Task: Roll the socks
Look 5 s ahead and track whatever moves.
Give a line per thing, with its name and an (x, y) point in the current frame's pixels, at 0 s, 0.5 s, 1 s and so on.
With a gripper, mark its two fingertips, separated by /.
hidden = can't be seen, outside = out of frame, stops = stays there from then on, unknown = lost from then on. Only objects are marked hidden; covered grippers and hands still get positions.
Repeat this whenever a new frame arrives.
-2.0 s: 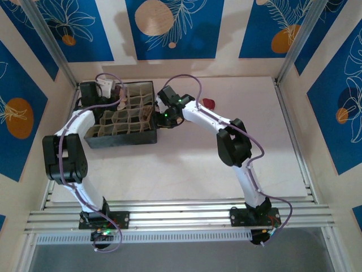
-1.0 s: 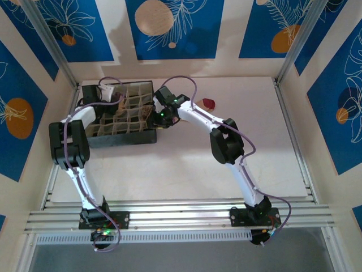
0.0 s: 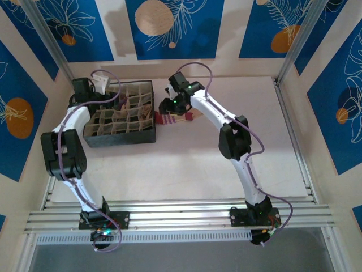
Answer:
beige sock with red toe: (186, 113) (186, 113) (186, 113) (186, 113) (186, 113) (186, 117) (193, 130) (203, 140) stops
robot's left gripper: (107, 92)/(118, 95) (109, 90)/(118, 92) (126, 96)/(133, 98) (168, 109)/(173, 113) (183, 109)/(186, 111) (182, 116)/(183, 117) (196, 137)/(197, 138) (171, 133)/(174, 133) (157, 138)/(160, 138) (160, 130)/(163, 131) (181, 151)/(182, 163)
robot's right gripper: (162, 113)/(170, 114) (165, 118)/(172, 118) (166, 116)/(175, 117) (190, 106)/(198, 107) (199, 115)/(207, 116) (202, 114)/(211, 115) (202, 142)/(212, 142) (177, 154)/(185, 151) (176, 164)/(182, 158) (190, 161)/(190, 161) (194, 160)/(194, 160)

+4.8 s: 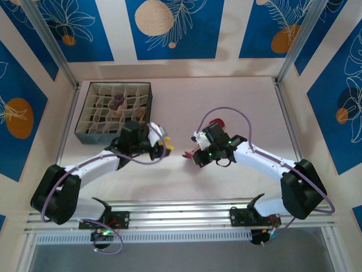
beige sock with red toe: (205, 142) (205, 143) (204, 147) (203, 148) (201, 149) stops
robot's left gripper: (170, 141)/(173, 148) (184, 156)/(185, 169) (186, 152)/(186, 166) (188, 163)/(187, 168) (184, 171)/(184, 171) (192, 177)/(192, 177) (196, 175)/(196, 175) (197, 172)/(197, 172) (195, 168)/(197, 170) (188, 161)/(189, 166) (193, 166)/(192, 171)
robot's right gripper: (194, 159)/(194, 159) (193, 162)/(193, 162) (194, 167)/(194, 167) (192, 166)/(192, 166) (195, 159)/(199, 159) (189, 156)/(194, 157) (202, 164)/(208, 166) (200, 170)/(206, 171) (203, 169)/(203, 169) stops

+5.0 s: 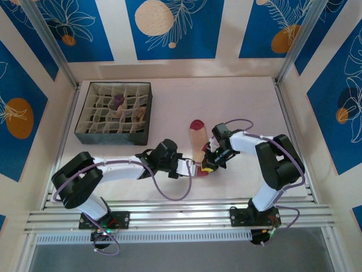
robot's left gripper: (193, 166)/(192, 171) (197, 171)/(196, 175) (199, 170)/(196, 180) (197, 173)/(197, 173) (195, 170)/(194, 171) (197, 170)/(197, 170) (196, 170)/(197, 170) (195, 169)/(195, 169) (194, 167)/(194, 167) (188, 166)/(189, 169) (189, 157)/(189, 165)
robot's right gripper: (203, 170)/(203, 170) (203, 170)/(203, 170) (202, 171)/(202, 171) (200, 170)/(203, 172) (203, 166)/(208, 168) (200, 163)/(206, 165) (198, 167)/(204, 168) (196, 167)/(202, 167) (197, 169)/(202, 169) stops

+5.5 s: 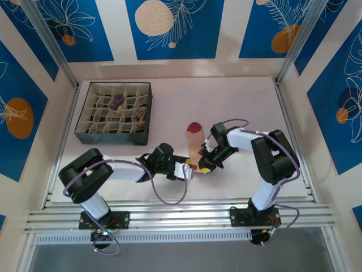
beige sock with red toe: (196, 148) (196, 149) (193, 158) (192, 158) (190, 154) stops
robot's left gripper: (191, 164)/(190, 174) (191, 170)/(191, 171) (193, 179)/(193, 179) (191, 176)/(191, 176) (190, 170)/(190, 170) (185, 167)/(185, 171) (190, 171)/(189, 179) (191, 172)/(191, 172) (190, 173)/(190, 173) (189, 175)/(189, 175) (189, 171)/(189, 171)
robot's right gripper: (199, 171)/(199, 171) (198, 167)/(203, 169) (197, 164)/(199, 164) (196, 162)/(201, 163) (195, 169)/(200, 170) (197, 170)/(198, 170) (197, 170)/(197, 170) (197, 168)/(202, 170) (196, 164)/(200, 165) (197, 158)/(202, 159) (191, 166)/(196, 166)

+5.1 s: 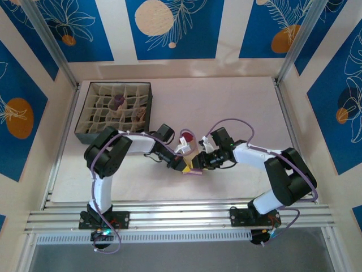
robot's left gripper: (189, 170)/(189, 170) (187, 167)/(187, 168) (183, 167)/(183, 173) (187, 167)/(186, 173) (188, 168)/(188, 172) (192, 170)/(192, 170) (192, 168)/(192, 168) (189, 167)/(189, 169) (187, 170)/(186, 177) (190, 167)/(189, 176) (192, 169)/(192, 169)

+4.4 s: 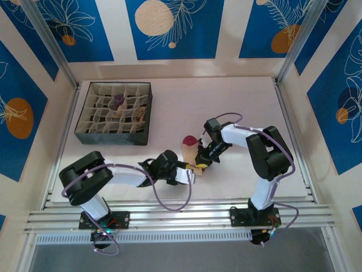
robot's left gripper: (189, 169)/(188, 177) (192, 169)/(192, 169) (194, 167)/(194, 167) (191, 164)/(191, 164) (184, 163)/(184, 167) (189, 164)/(189, 173) (191, 165)/(191, 166) (193, 164)/(193, 164) (193, 163)/(193, 164) (189, 161)/(189, 168) (193, 161)/(192, 169)
robot's right gripper: (197, 167)/(197, 167) (195, 166)/(200, 167) (201, 160)/(208, 162) (197, 162)/(198, 162) (196, 163)/(196, 163) (196, 163)/(196, 163) (193, 162)/(200, 164) (200, 159)/(208, 161) (198, 159)/(199, 159) stops

